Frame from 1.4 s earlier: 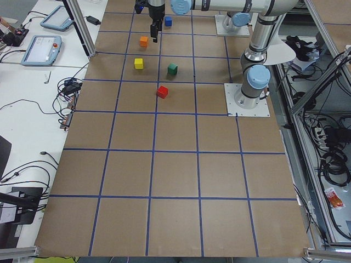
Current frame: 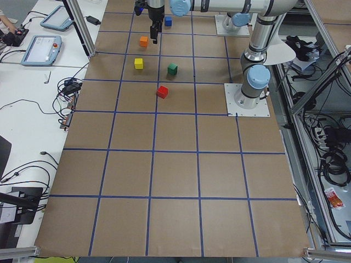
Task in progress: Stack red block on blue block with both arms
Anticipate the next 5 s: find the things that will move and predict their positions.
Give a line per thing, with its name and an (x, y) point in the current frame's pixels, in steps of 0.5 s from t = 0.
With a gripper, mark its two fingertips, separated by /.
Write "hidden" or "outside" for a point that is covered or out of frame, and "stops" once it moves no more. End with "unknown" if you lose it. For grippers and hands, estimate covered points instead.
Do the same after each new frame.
red block: (162, 92) (162, 92) (162, 92) (161, 91) (158, 88) (156, 78) (156, 61) (157, 52) stops
robot's left gripper: (156, 44)/(160, 33) (155, 67)/(159, 56) (154, 86)/(160, 75) (159, 94)/(166, 85) (157, 95)/(163, 90) (150, 79)/(154, 73) (153, 58)/(155, 52) (156, 58)/(158, 53) (155, 57)/(157, 50) (150, 57)/(153, 48) (152, 58)/(155, 48)
robot's right gripper: outside outside (166, 3)/outside (164, 3)/outside (163, 2)/outside (163, 2)/outside (164, 3)/outside (166, 5)/outside (166, 6)/outside (166, 7)/(168, 1) (160, 18)/(163, 11)

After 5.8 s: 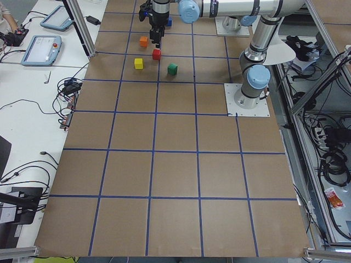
red block: (157, 54) (157, 54) (157, 54) (157, 53) (156, 34) hidden hidden hidden hidden hidden hidden
robot's right gripper: (154, 45)/(158, 38) (155, 54)/(159, 46) (156, 57)/(160, 50) (157, 56)/(160, 52) (156, 40)/(158, 35) (160, 17)/(161, 12) (168, 11)/(169, 7) (170, 13)/(169, 9) (170, 14)/(169, 11) (170, 16)/(169, 12) (171, 17)/(170, 13)

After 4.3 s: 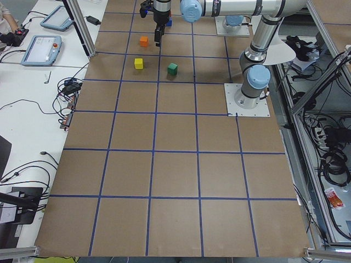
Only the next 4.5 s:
robot's right gripper: (170, 15)/(169, 11) (170, 17)/(170, 13) (170, 17)/(170, 13) (170, 17)/(169, 13) (170, 17)/(169, 12) (170, 10)/(169, 3) (173, 2)/outside outside outside outside

